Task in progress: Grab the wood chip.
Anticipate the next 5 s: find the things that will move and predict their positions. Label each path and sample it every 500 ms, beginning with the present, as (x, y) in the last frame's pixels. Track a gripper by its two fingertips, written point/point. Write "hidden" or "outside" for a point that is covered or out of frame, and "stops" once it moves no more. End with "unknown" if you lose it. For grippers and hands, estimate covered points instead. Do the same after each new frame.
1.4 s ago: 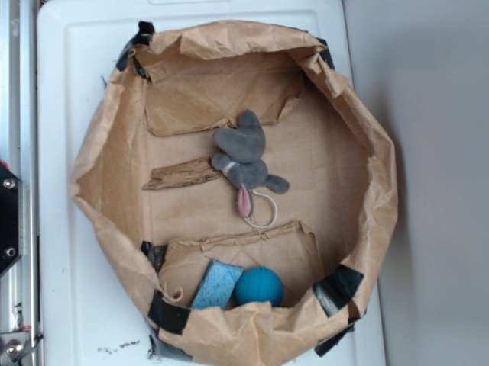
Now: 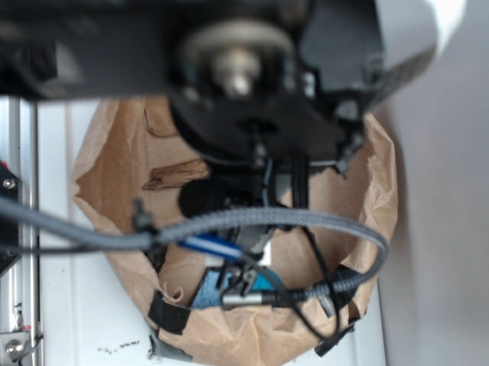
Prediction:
brown wood chip: (183, 174) (183, 174) (183, 174) (183, 174) (183, 174) (183, 174) hidden hidden (183, 188) stops
black robot gripper: (246, 223)/(252, 153) (250, 223)/(256, 155) (257, 218)/(262, 153) (271, 208)/(272, 146) (262, 188)/(259, 131) (236, 175)/(230, 121) (223, 185)/(218, 131) (214, 200)/(211, 145) (213, 200)/(214, 143) (225, 180)/(235, 124) (228, 176)/(239, 118)

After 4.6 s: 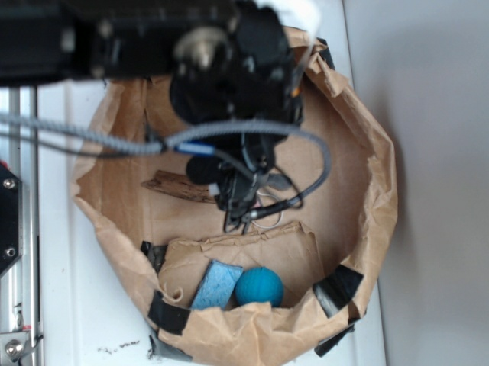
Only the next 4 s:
black robot gripper: (228, 174)/(241, 118) (228, 176)/(239, 118) (235, 194)/(241, 137) (220, 202)/(230, 148) (205, 210)/(220, 159) (184, 214)/(198, 157) (188, 214)/(202, 155) (198, 213)/(211, 154) (208, 212)/(221, 153)

